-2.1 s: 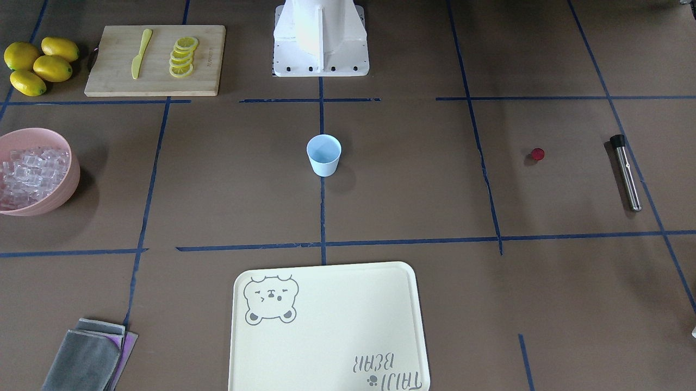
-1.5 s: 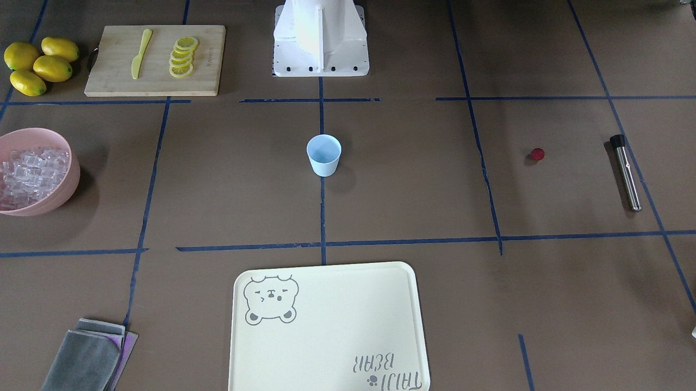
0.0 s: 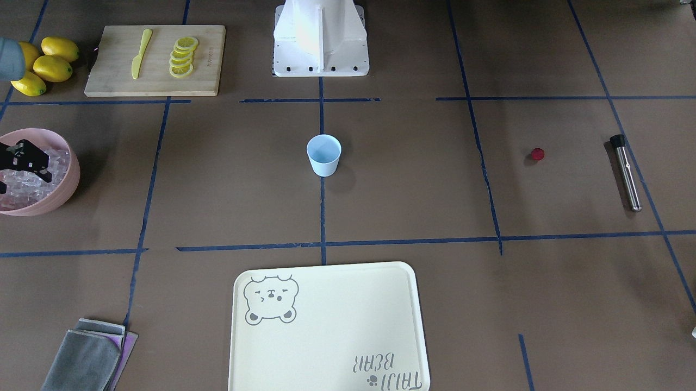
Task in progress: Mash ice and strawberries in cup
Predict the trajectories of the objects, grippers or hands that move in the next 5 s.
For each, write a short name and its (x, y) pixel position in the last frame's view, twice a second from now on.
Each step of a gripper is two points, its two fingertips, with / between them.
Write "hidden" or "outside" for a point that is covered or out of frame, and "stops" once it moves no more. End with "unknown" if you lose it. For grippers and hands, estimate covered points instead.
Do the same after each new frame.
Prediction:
clear ice cube: (15, 180) (15, 180) (15, 180) (15, 180) (15, 180) (79, 175) (155, 168) (233, 157) (311, 144) (318, 151) (321, 158)
robot's right gripper: (51, 180)/(9, 190) (54, 177)/(18, 187) (52, 177)/(25, 184) (44, 178)/(31, 181) (31, 180)/(17, 183) (60, 180)/(46, 184) (160, 172)/(146, 178) (250, 151)/(237, 155) (318, 144)/(306, 146) (331, 140)/(319, 142) (340, 136)/(309, 139)

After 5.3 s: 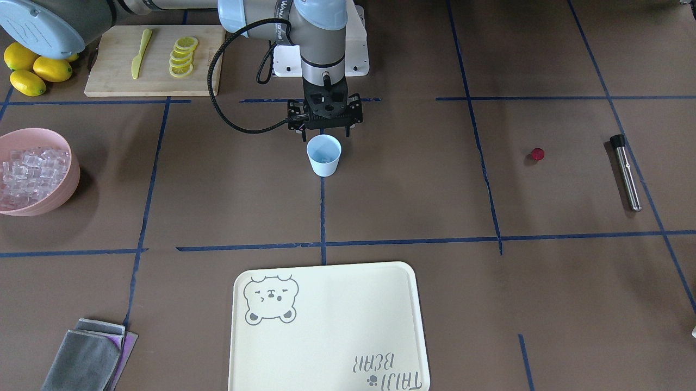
clear ice cube: (27, 159) (27, 159) (27, 159) (27, 159) (27, 159) (27, 159) (27, 159) (27, 159) (27, 159) (35, 157) (53, 154)
robot's right gripper: (344, 133)/(306, 137) (315, 142)/(273, 146) (201, 151)/(155, 158) (86, 147)/(35, 153) (50, 145)/(2, 151) (39, 158)/outside (45, 162)/(9, 166) (50, 159)/(17, 163) (48, 156)/(17, 160) (43, 157)/(22, 159) (42, 155)/(30, 157)

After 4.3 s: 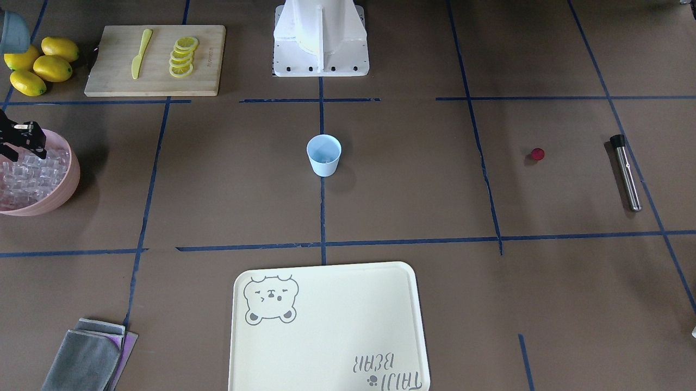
clear ice cube: (27, 159) (46, 155) (64, 152) (107, 148) (219, 144) (259, 150) (299, 155) (325, 159) stops
robot's right gripper: (45, 156)/(17, 159) (41, 158)/(29, 159) (48, 144)/(35, 146) (110, 144)/(97, 147) (235, 137)/(222, 139) (316, 129)/(304, 129) (330, 132)/(318, 132) (344, 135)/(310, 136) (319, 148)/(277, 149) (194, 143)/(147, 149) (73, 140)/(20, 149)

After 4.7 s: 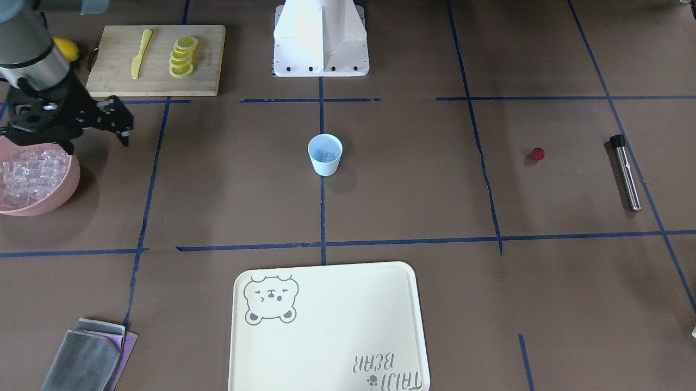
clear ice cube: (23, 168) (23, 168) (23, 168) (23, 168) (23, 168) (23, 168) (23, 168) (23, 168) (50, 166) (162, 159) (256, 150)
robot's right gripper: (135, 144)/(85, 152) (52, 138)/outside (35, 155)/outside (33, 163)/outside (34, 168)/outside (38, 169)/(4, 175) (38, 169)/(10, 174) (30, 170)/(18, 172) (43, 168)/(30, 171) (162, 166)/(150, 169) (277, 146)/(266, 147)

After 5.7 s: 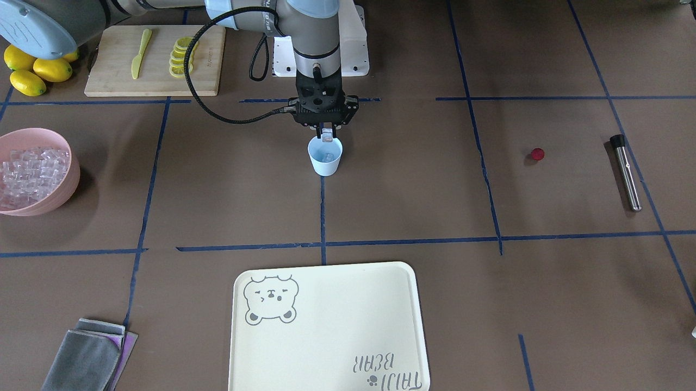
clear ice cube: (326, 135) (327, 144) (327, 153) stops
robot's left gripper: outside outside outside outside outside outside outside outside (648, 155)/(608, 146) (575, 160)/(539, 155) (556, 159)/(522, 155)
robot's right gripper: (333, 133)/(321, 134) (342, 132)/(311, 134) (328, 149)/(286, 150) (208, 200)/(159, 206) outside outside outside stops

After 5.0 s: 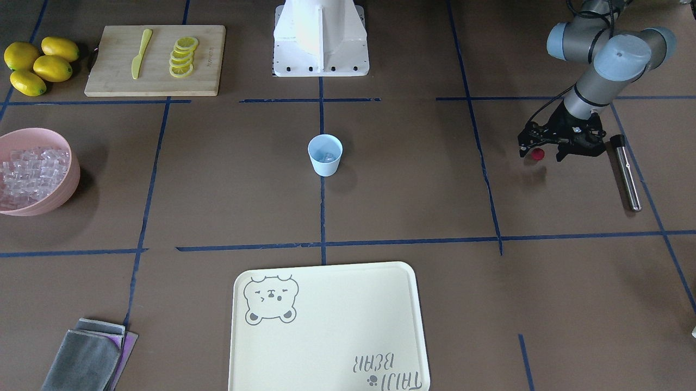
red strawberry: (537, 154) (539, 154) (525, 149) (482, 134) (438, 118) (396, 111) (355, 121) (317, 132) (320, 145) (322, 153) (322, 153)
robot's left gripper: (556, 159)/(522, 155) (557, 158)/(524, 154) (543, 158)/(531, 157) (528, 149)/(516, 147) (477, 125)/(462, 124) (388, 117)/(374, 117) (339, 127)/(324, 128) (325, 136)/(311, 136) (344, 132)/(303, 134) (444, 151)/(401, 146) (636, 176)/(588, 162)

